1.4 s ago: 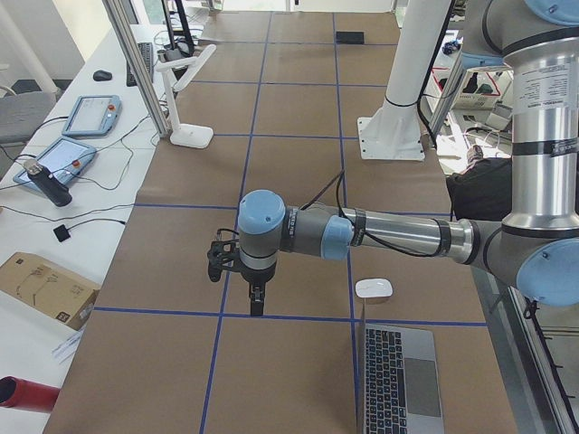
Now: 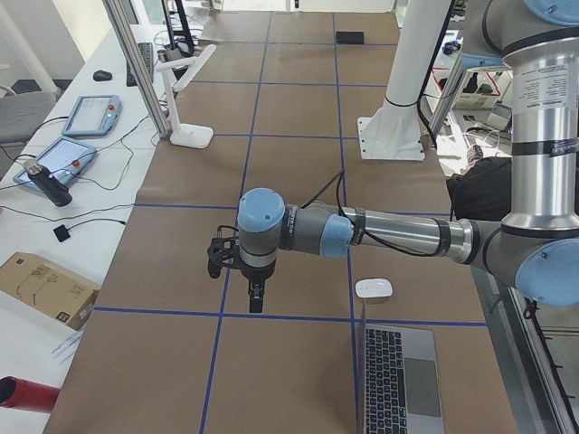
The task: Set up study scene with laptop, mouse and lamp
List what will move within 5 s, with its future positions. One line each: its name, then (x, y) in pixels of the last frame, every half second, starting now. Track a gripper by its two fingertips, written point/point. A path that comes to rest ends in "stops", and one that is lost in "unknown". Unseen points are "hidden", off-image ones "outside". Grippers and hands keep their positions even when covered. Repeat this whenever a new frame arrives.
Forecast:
robot's left gripper: (255, 308)/(257, 276) (256, 307)/(257, 275) (273, 318)/(265, 285) (318, 341)/(293, 310) (355, 343)/(318, 327) (367, 337)/(329, 330) (375, 349)/(337, 344) (381, 354)/(344, 350) (383, 357)/(346, 353) (385, 360)/(348, 357) (379, 357)/(351, 354)

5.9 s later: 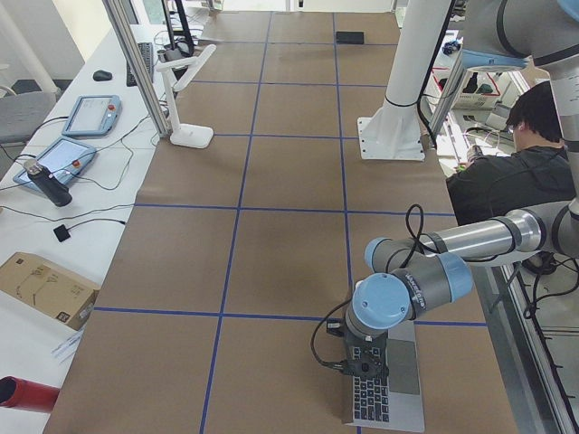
grey laptop: (375, 365) (341, 356) (308, 342) (292, 284) (275, 227) (268, 186) (276, 175) (284, 163) (284, 159) (280, 159) (275, 158)
robot's left gripper: (352, 337)/(350, 337) (329, 323)/(327, 323) (286, 297)/(284, 297) (245, 242)/(243, 242) (234, 170)/(232, 170) (252, 131)/(251, 131) (264, 124)/(262, 124) (266, 121)/(265, 121) (258, 115)/(257, 115) (255, 119)/(254, 119) (248, 122)/(247, 122)

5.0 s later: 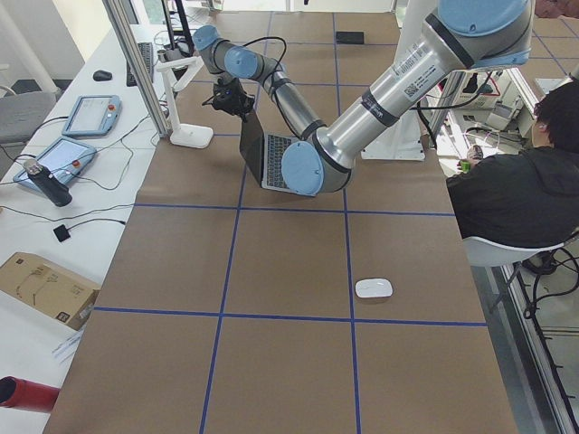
robot's left gripper: (247, 122)/(246, 122) (240, 127)/(239, 127) (237, 130)/(236, 130) (237, 130)/(235, 130) (245, 127)/(224, 129) (252, 122)/(228, 121) (268, 118)/(245, 113) (266, 142)/(247, 130) (262, 154)/(247, 140) (267, 167)/(259, 149) (270, 170)/(263, 152)
robot's right gripper: (307, 6)/(308, 2) (307, 6)/(308, 2) (307, 6)/(308, 2) (307, 6)/(308, 2) (307, 6)/(308, 2) (307, 5)/(307, 2) (308, 5)/(309, 1) (317, 8)/(318, 4) (330, 15)/(327, 12) (340, 21)/(335, 20) (340, 24)/(332, 25)

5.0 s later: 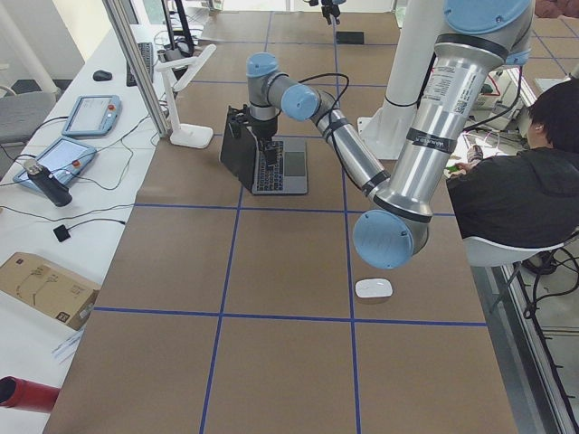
black mouse pad: (349, 37) (349, 37) (349, 37) (350, 37) (353, 38) (355, 38) (352, 36) (342, 33) (332, 31) (316, 30) (309, 50)
robot's left gripper: (270, 170)/(263, 152) (269, 169)/(263, 151) (270, 166)/(263, 148) (270, 165)/(263, 147) (270, 165)/(263, 147) (270, 165)/(264, 147) (270, 165)/(264, 147) (270, 166)/(263, 148) (269, 167)/(262, 149) (264, 174)/(256, 156) (255, 182)/(246, 164)
robot's right gripper: (339, 25)/(332, 25) (336, 30)/(327, 32) (340, 33)/(333, 35) (346, 32)/(338, 35) (347, 33)/(340, 35) (348, 35)/(345, 36) (349, 35)/(349, 35) (345, 32)/(345, 33) (333, 22)/(333, 23) (314, 23)/(314, 23) (311, 40)/(311, 40)

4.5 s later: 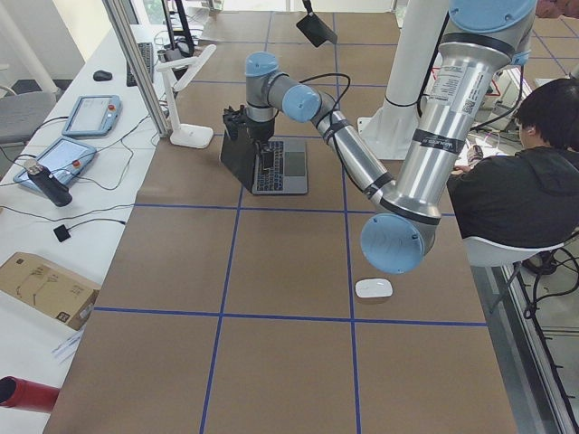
black mouse pad: (316, 30) (309, 50) (303, 70) (299, 85) hidden hidden hidden hidden (289, 120) stops
robot's left gripper: (264, 174)/(257, 156) (255, 182)/(246, 164) (249, 191)/(241, 173) (248, 194)/(240, 176) (246, 199)/(238, 181) (244, 201)/(236, 183) (244, 202)/(236, 184) stops
robot's right gripper: (314, 23)/(314, 23) (311, 39)/(311, 39) (303, 64)/(303, 64) (292, 85)/(292, 85) (283, 99)/(283, 99) (279, 110)/(279, 110) (276, 116)/(276, 116) (273, 120)/(273, 120) stops

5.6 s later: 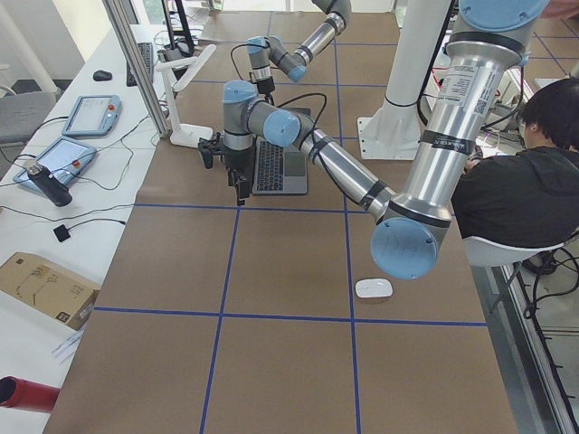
robot's left gripper: (240, 205)/(233, 187) (240, 205)/(232, 187) (240, 205)/(232, 187) (240, 206)/(232, 188) (240, 206)/(232, 188) (240, 212)/(235, 193) (260, 243)/(259, 222) (294, 289)/(289, 263) (332, 288)/(322, 265) (358, 299)/(350, 274) (370, 297)/(363, 272)
robot's right gripper: (275, 121)/(275, 121) (277, 120)/(277, 120) (277, 121)/(277, 121) (277, 121)/(274, 119) (268, 114)/(264, 109) (253, 99)/(252, 95) (253, 80)/(254, 74) (259, 75)/(260, 68) (265, 70)/(266, 63) (271, 63)/(271, 54) (275, 61)/(274, 53)

